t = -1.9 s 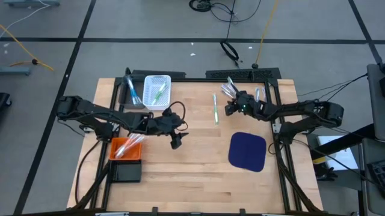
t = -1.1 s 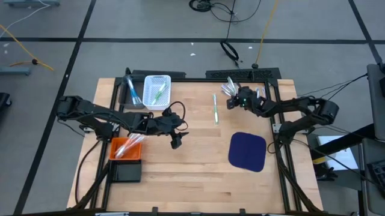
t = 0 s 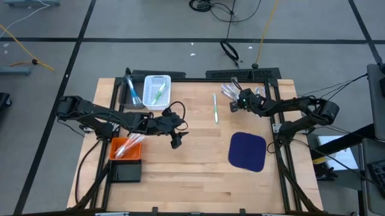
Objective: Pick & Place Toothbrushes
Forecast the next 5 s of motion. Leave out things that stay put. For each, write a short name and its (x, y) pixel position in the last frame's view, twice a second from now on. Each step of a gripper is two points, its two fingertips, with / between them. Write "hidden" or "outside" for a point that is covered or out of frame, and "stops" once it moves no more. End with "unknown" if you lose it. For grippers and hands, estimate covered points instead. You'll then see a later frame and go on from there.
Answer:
green wrapped toothbrush: (236, 89) (230, 88) (213, 95) (205, 110) (204, 119) (204, 120) (203, 121) (202, 121) hidden hidden (152, 91)
robot's left gripper: (185, 122)/(189, 132) (186, 122)/(189, 132) (188, 119)/(192, 129) (194, 115)/(198, 125) (198, 115)/(200, 126) (198, 109)/(201, 121) (202, 114)/(204, 118) (203, 118)/(203, 119) (193, 112)/(193, 112) (162, 85)/(163, 85) (151, 81)/(151, 81)
robot's right gripper: (238, 100)/(239, 100) (235, 99)/(235, 99) (221, 103)/(221, 103) (215, 123)/(215, 123) (216, 127)/(216, 127) (217, 129)/(217, 129) (216, 129)/(216, 129) (216, 128)/(216, 128) (215, 125)/(217, 120) stops

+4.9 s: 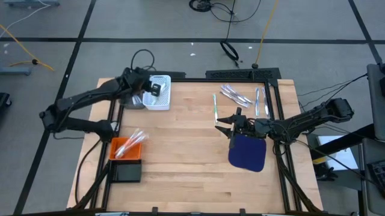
blue wrapped toothbrush: (257, 101) (257, 101) (257, 101) (257, 101) (257, 101) (257, 101) (257, 101) (257, 101) (257, 101) (245, 103) (230, 105)
robot's left gripper: (151, 81)/(152, 81) (152, 84)/(152, 84) (153, 85)/(156, 86) (152, 84)/(160, 88) (169, 92)/(175, 96) (179, 109)/(182, 114) (179, 113)/(183, 119) (180, 115)/(183, 121) stops
robot's right gripper: (215, 126)/(217, 120) (215, 126)/(217, 120) (215, 125)/(217, 120) (215, 126)/(217, 120) (217, 116)/(220, 111) (236, 103)/(240, 101) (251, 108)/(256, 106) (255, 110)/(260, 109) (257, 112)/(261, 112) (257, 111)/(258, 111) (240, 107)/(240, 107)

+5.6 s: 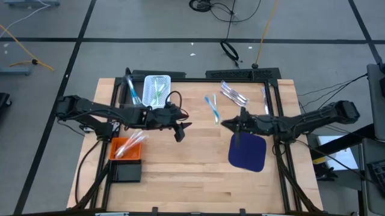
blue wrapped toothbrush: (212, 108) (209, 112) (204, 116) (203, 116) (201, 116) (198, 117) (196, 118) hidden (136, 93) (132, 92) (132, 91)
robot's left gripper: (189, 116)/(192, 123) (195, 117)/(198, 124) (199, 114)/(201, 121) (202, 111)/(204, 117) (204, 117)/(204, 118) (205, 119)/(205, 119) (197, 116)/(197, 116) (164, 97)/(164, 98) (141, 81)/(141, 81) (130, 78)/(130, 78) (131, 85)/(131, 85)
robot's right gripper: (221, 122)/(222, 122) (217, 126)/(217, 126) (211, 129)/(211, 129) (211, 129)/(211, 129) (211, 130)/(211, 129) (211, 131)/(211, 128) stops

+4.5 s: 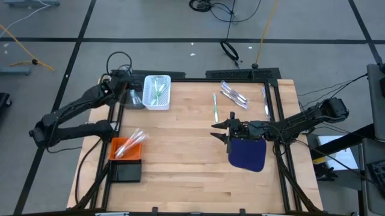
purple wrapped toothbrush: (234, 100) (234, 100) (234, 100) (234, 100) (234, 100) (234, 100) (234, 100) (234, 100) (233, 100) (232, 99) (219, 104)
robot's left gripper: (130, 78)/(130, 78) (131, 85)/(131, 85) (128, 87)/(130, 87) (125, 87)/(132, 86) (135, 83)/(142, 84) (159, 98)/(162, 102) (173, 111)/(175, 116) (177, 120)/(179, 125) stops
robot's right gripper: (211, 133)/(212, 126) (211, 133)/(212, 126) (211, 133)/(212, 126) (211, 133)/(212, 126) (211, 126)/(213, 120) (221, 113)/(224, 109) (235, 109)/(240, 106) (242, 109)/(246, 106) (244, 111)/(249, 108) (245, 110)/(245, 110) (232, 109)/(232, 109)

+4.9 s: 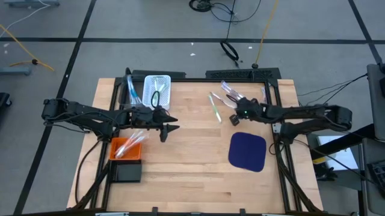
purple wrapped toothbrush: (224, 101) (202, 118) (200, 131) (203, 132) (206, 134) (201, 138) (192, 141) (182, 144) (161, 155) (142, 162) (136, 164)
robot's left gripper: (178, 120)/(180, 127) (180, 119)/(181, 125) (182, 123)/(183, 130) (196, 129)/(197, 135) (206, 132)/(207, 138) (207, 134)/(208, 140) (207, 135)/(207, 135) (192, 140)/(192, 140) (158, 162)/(158, 162) (138, 166)/(138, 166) (131, 169)/(131, 169)
robot's right gripper: (236, 110)/(236, 110) (221, 113)/(221, 113) (217, 119)/(217, 119) (213, 121)/(213, 121) (213, 123)/(213, 123) (213, 123)/(213, 123) (213, 123)/(213, 123) (212, 126)/(213, 122) stops

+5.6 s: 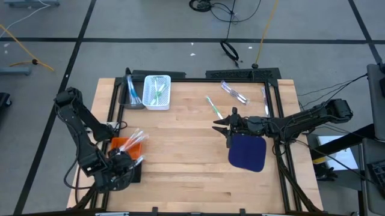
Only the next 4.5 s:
purple wrapped toothbrush: (234, 95) (234, 95) (234, 95) (234, 95) (234, 95) (234, 95) (233, 95) (235, 94) (227, 95) (208, 100)
purple wrapped toothbrush: (235, 92) (235, 92) (235, 92) (235, 92) (235, 92) (235, 92) (235, 92) (237, 91) (239, 86) (240, 86)
robot's left gripper: (129, 170)/(129, 170) (129, 165)/(130, 168) (138, 158)/(139, 162) (163, 141)/(164, 146) (178, 135)/(179, 139) (179, 135)/(180, 138) (179, 135)/(180, 138) (179, 135)/(180, 138) (180, 134)/(180, 138) (183, 132)/(184, 136)
robot's right gripper: (213, 127)/(214, 122) (213, 127)/(214, 123) (213, 127)/(214, 122) (218, 116)/(220, 113) (231, 105)/(234, 103) (242, 100)/(245, 99) (243, 103)/(246, 101) (243, 104)/(244, 104) (238, 102)/(238, 102) (221, 111)/(221, 111)

